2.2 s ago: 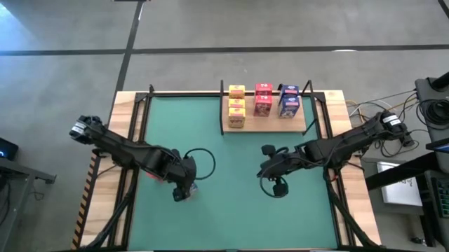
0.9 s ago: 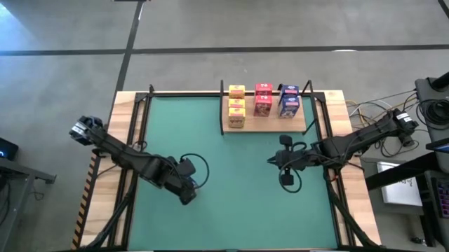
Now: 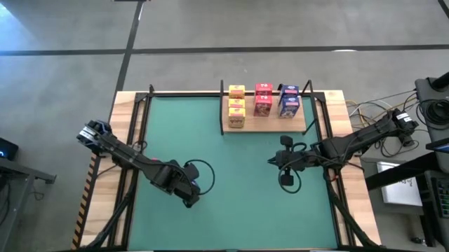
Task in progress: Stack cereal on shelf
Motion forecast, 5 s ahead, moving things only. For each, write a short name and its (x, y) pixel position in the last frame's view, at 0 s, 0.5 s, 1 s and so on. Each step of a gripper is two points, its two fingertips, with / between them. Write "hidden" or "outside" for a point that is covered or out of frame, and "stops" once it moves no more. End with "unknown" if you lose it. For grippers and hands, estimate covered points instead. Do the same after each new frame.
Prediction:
blue cereal box: hidden hidden (204, 174) (226, 155) (245, 135) (252, 126) (262, 124) (271, 119) (268, 118) (265, 120) (269, 120)
robot's left gripper: (185, 180)/(191, 190) (187, 181)/(191, 188) (201, 170)/(203, 178) (219, 152)/(220, 161) (237, 130)/(238, 138) (242, 123)/(243, 132) (250, 119)/(251, 128) (265, 114)/(267, 122) (262, 115)/(263, 122) (260, 115)/(261, 122) (264, 115)/(265, 123)
robot's right gripper: (268, 162)/(268, 162) (269, 165)/(269, 165) (274, 163)/(274, 163) (285, 159)/(285, 159) (290, 165)/(290, 165) (297, 162)/(297, 162) (302, 159)/(302, 159) stops

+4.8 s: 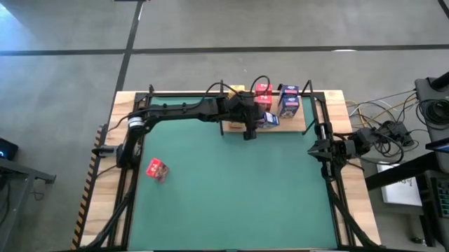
robot's left gripper: (262, 114)/(262, 122) (269, 115)/(270, 122) (271, 115)/(272, 123) (273, 112)/(274, 121) (271, 110)/(271, 120) (269, 125)/(268, 136) (260, 130)/(259, 139) (231, 125)/(232, 134) (201, 126)/(202, 135) (193, 122)/(193, 132) (192, 122)/(193, 131)
robot's right gripper: (301, 156)/(301, 156) (301, 156)/(301, 155) (300, 156)/(300, 156) (300, 155)/(300, 154) (295, 143)/(295, 143) (293, 142)/(293, 142) (289, 143)/(289, 143) (290, 131)/(290, 131) (281, 130)/(281, 130) (281, 121)/(281, 121) (271, 114)/(271, 114)

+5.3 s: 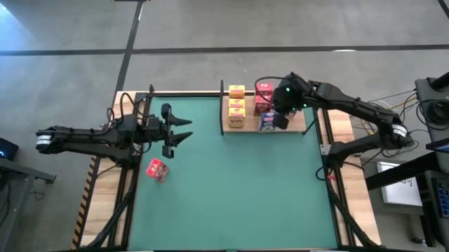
blue cereal box: (269, 122) (268, 122) (267, 123) (267, 123) (268, 123) (268, 123) (270, 123) (273, 122) (283, 118) stops
robot's right gripper: (271, 108)/(271, 108) (269, 112)/(270, 108) (267, 121)/(269, 109) (265, 117)/(267, 105) (270, 123)/(272, 112) (268, 123)/(270, 111) (267, 123)/(268, 115) (270, 123)/(271, 117) (284, 118)/(285, 112) (286, 122)/(287, 115) (287, 123)/(288, 117)

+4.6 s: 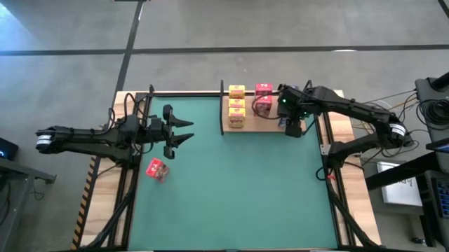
robot's right gripper: (287, 121)/(288, 114) (287, 124)/(288, 117) (287, 121)/(288, 114) (286, 122)/(288, 114) (289, 122)/(291, 112) (288, 119)/(290, 108) (290, 121)/(292, 114) (297, 124)/(297, 124) (299, 120)/(299, 120) (300, 118)/(300, 118) (294, 124)/(294, 124)

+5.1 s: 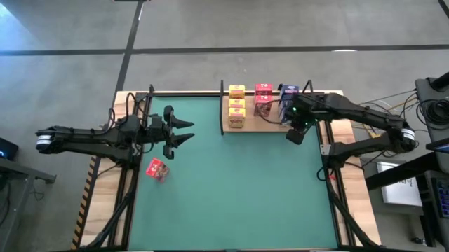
robot's left gripper: (194, 124)/(194, 133) (196, 126)/(199, 132) (188, 138)/(192, 144) (176, 146)/(184, 152) (156, 159)/(166, 166) (151, 160)/(161, 166) stops
robot's right gripper: (291, 125)/(291, 125) (269, 132)/(269, 132) (264, 133)/(264, 133) (274, 133)/(274, 133) (277, 133)/(277, 133) (277, 133)/(277, 133) (277, 133)/(277, 133) (276, 134)/(276, 134) stops

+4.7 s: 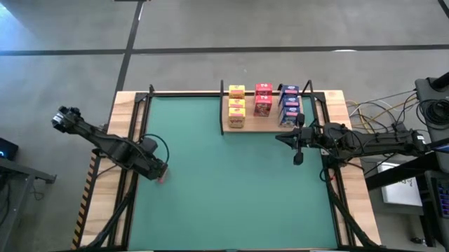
red cereal box: (157, 170) (158, 170) (158, 171) (169, 172) (193, 167) (218, 158) (240, 150) (252, 139) (264, 128) (264, 120) (264, 119)
robot's left gripper: (150, 161)/(160, 166) (149, 162)/(159, 167) (153, 168)/(161, 172) (158, 168)/(164, 171) (186, 163)/(190, 166) (211, 152)/(214, 157) (236, 145)/(237, 153) (253, 130)/(253, 138) (258, 124)/(259, 131) (259, 115)/(259, 122) (258, 114)/(259, 121)
robot's right gripper: (276, 137)/(276, 137) (276, 137)/(276, 137) (276, 137)/(276, 137) (275, 139)/(275, 139) (276, 150)/(276, 150) (284, 165)/(284, 165) (289, 168)/(289, 168) (297, 170)/(297, 170) (302, 169)/(302, 169) stops

